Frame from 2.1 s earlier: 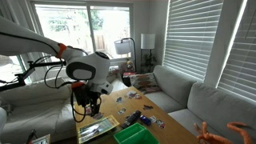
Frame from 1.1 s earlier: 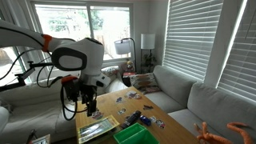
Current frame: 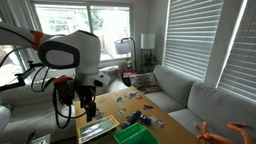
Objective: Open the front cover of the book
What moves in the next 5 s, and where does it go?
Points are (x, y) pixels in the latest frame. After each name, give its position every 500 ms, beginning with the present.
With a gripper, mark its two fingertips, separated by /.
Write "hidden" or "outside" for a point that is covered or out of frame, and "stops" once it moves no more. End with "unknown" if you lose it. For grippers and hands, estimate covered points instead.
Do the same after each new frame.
yellow paperback book: (98, 129) (98, 129) (98, 129) (98, 129) (98, 129) (98, 127) (99, 123) (99, 119) (98, 118) (98, 118) (99, 120)
gripper: (89, 121)/(83, 109) (90, 137)/(86, 120) (93, 142)/(88, 124) (98, 141)/(92, 122) (101, 136)/(95, 118) (100, 124)/(94, 108) (101, 115)/(95, 101) (101, 105)/(97, 92) (97, 103)/(94, 90) (95, 110)/(91, 98) (96, 114)/(90, 104)

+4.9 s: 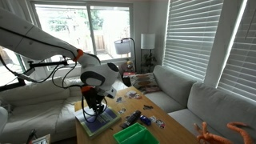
yellow paperback book: (98, 120) (101, 120) (102, 119) (102, 118) (103, 117) (103, 118) (103, 118) (104, 118) (104, 118) (104, 118) (104, 116)
gripper: (95, 113)/(90, 103) (101, 117)/(93, 108) (103, 114)/(94, 107) (103, 110)/(94, 105) (103, 109)/(94, 105) (103, 110)/(94, 106) (103, 110)/(94, 107) (104, 111)/(95, 108) (104, 111)/(95, 108) (106, 107)/(97, 104) (108, 101)/(100, 98)

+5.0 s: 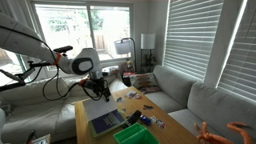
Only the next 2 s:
gripper: (108, 101)/(100, 98) (109, 97)/(102, 94) (111, 93)/(104, 90) (109, 86)/(103, 83) (105, 84)/(100, 79)

